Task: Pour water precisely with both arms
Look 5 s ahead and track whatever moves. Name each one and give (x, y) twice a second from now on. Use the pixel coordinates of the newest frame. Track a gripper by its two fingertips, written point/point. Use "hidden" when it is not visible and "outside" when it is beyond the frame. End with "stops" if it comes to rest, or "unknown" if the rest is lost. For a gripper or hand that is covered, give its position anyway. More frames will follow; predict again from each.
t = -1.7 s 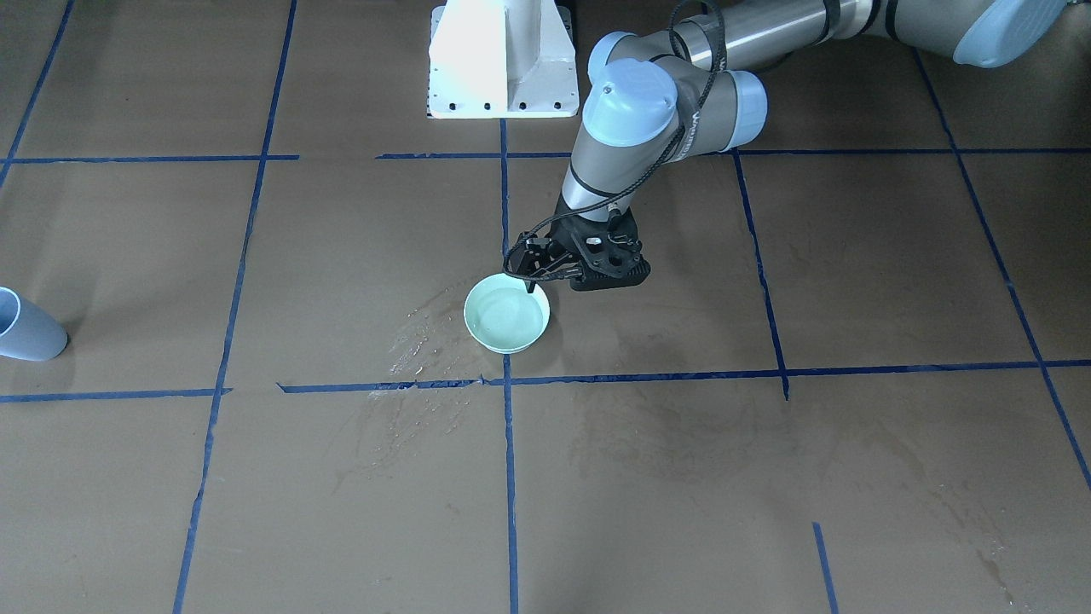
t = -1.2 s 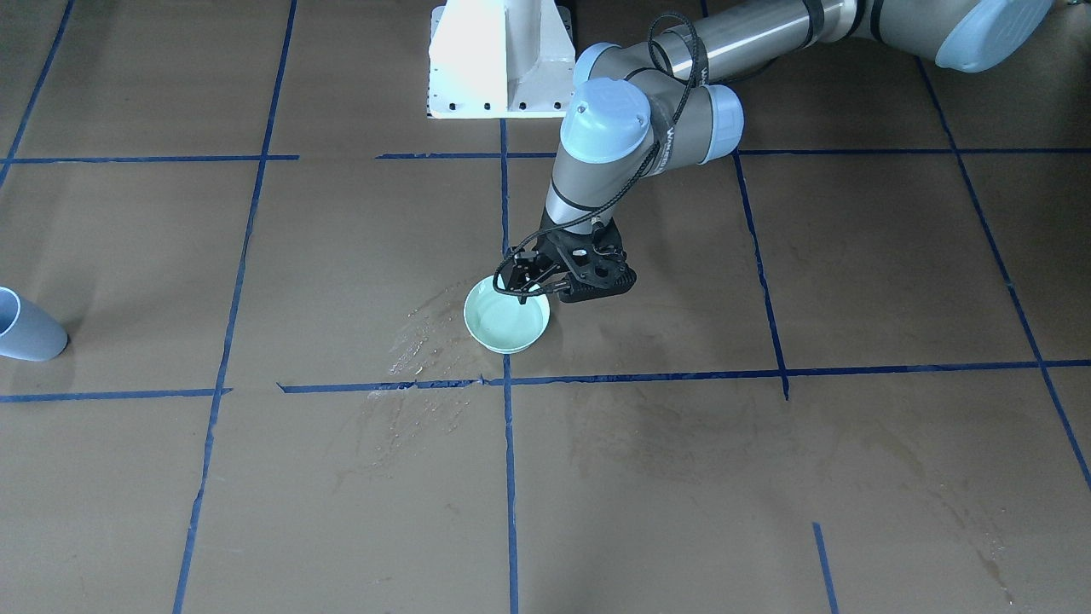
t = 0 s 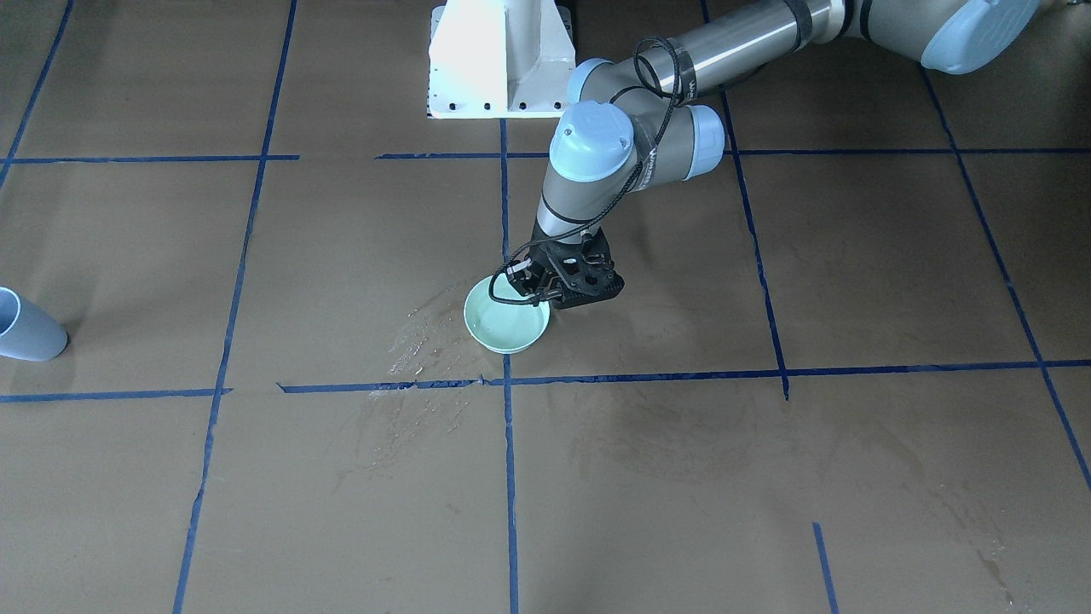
pale green bowl: (506, 314) (540, 312) (573, 311) (607, 309) (723, 287) (850, 262) (881, 265) (891, 273) (901, 282) (893, 283) (885, 286)
robot's left gripper: (549, 300)/(531, 304) (539, 301)/(538, 302) (546, 305)/(545, 306) (632, 305)/(631, 305) (776, 298)/(775, 298) (892, 269)/(891, 269) (937, 261)/(936, 261) (946, 276)/(945, 276) (938, 286)/(937, 286) (923, 284)/(922, 284) (921, 284)/(916, 283)

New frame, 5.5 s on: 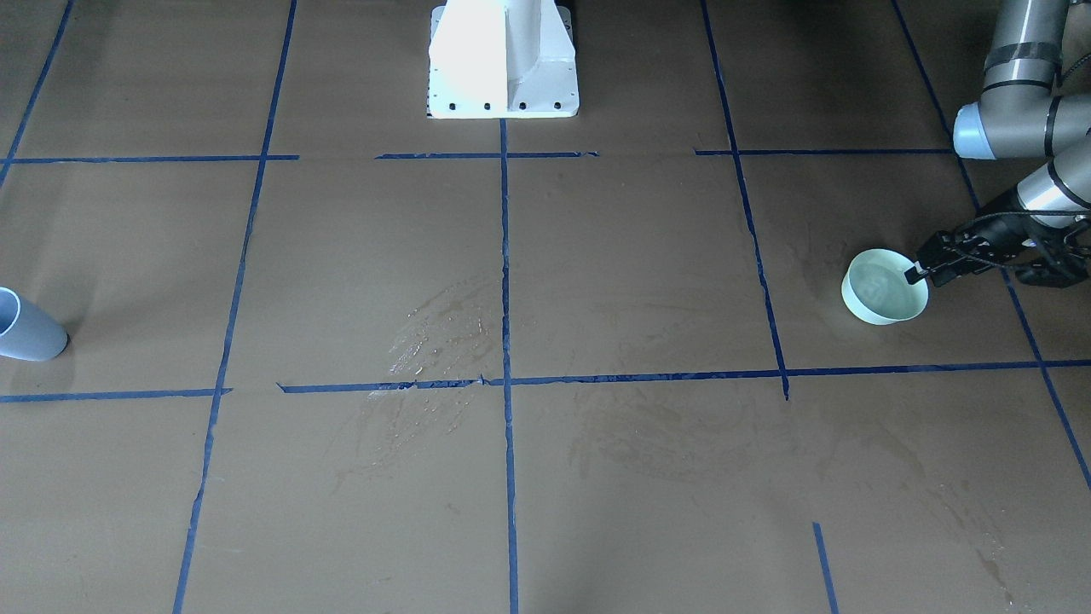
robot's left gripper: (929, 284)/(908, 282) (981, 284)/(933, 275) outside/(1036, 261) outside outside outside outside outside stops

